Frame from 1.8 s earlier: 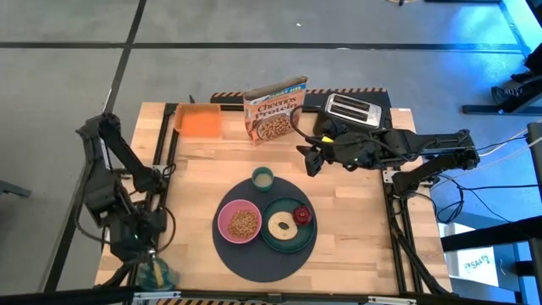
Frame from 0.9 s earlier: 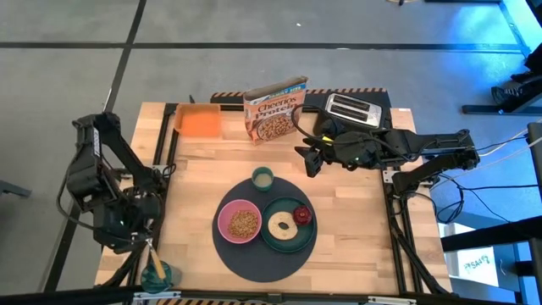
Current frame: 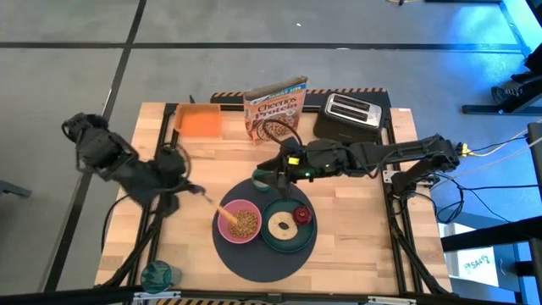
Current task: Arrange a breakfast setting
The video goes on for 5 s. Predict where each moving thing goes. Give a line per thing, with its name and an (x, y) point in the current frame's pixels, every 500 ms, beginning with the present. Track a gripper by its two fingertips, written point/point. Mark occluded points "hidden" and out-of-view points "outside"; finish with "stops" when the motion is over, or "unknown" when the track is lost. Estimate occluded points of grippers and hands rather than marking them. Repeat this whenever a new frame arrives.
spoon with wooden handle: (215, 205) (246, 201) (278, 197) (278, 186) (270, 158) (265, 147) (265, 142) (265, 140) (264, 139) (257, 146) (219, 179)
robot's left gripper: (192, 188)/(192, 188) (244, 181)/(244, 181) (257, 175)/(257, 176) (260, 169)/(261, 172) (235, 137)/(240, 145) (256, 136)/(261, 144) (263, 136)/(266, 143) (265, 135)/(268, 141) (270, 132)/(272, 136) (269, 136)/(269, 138) (225, 182)/(226, 183)
robot's right gripper: (254, 177)/(258, 168) (254, 178)/(256, 166) (262, 177)/(263, 169) (262, 170)/(262, 169) (262, 136)/(262, 136) (260, 118)/(260, 118) (260, 117)/(260, 117) (261, 114)/(261, 114) (261, 115)/(261, 115) (259, 119)/(260, 116) (281, 128)/(285, 117)

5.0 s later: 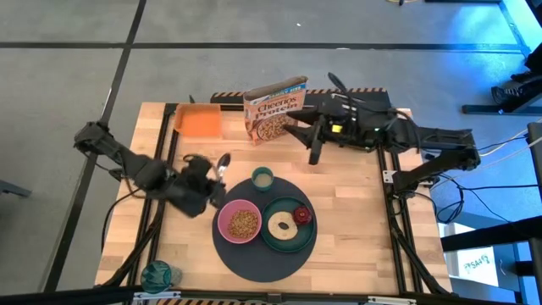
spoon with wooden handle: (219, 179) (213, 200) (213, 206) (219, 213) (223, 216) (225, 217) stops
robot's left gripper: (225, 182)/(226, 183) (215, 201)/(217, 201) (216, 207)/(218, 207) (222, 214)/(223, 214) (223, 219)/(225, 219) (221, 223)/(225, 223) (211, 214)/(215, 214) (216, 163)/(216, 168) (210, 152)/(210, 152) (208, 163)/(208, 163) (206, 167)/(206, 167)
robot's right gripper: (281, 128)/(285, 117) (286, 130)/(289, 120) (287, 131)/(290, 121) (287, 128)/(291, 118) (288, 127)/(292, 118) (288, 129)/(292, 120) (288, 128)/(292, 119) (290, 141)/(291, 134) (311, 158)/(311, 158) (330, 149)/(330, 149) (336, 157)/(336, 157)

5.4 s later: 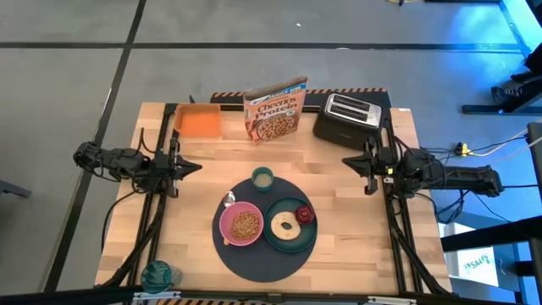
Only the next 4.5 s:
robot's left gripper: (203, 167)/(203, 167) (208, 171)/(208, 172) (214, 173)/(214, 173) stops
robot's right gripper: (341, 161)/(341, 161) (344, 164)/(344, 164) (342, 167)/(342, 167) (340, 172)/(340, 172) stops

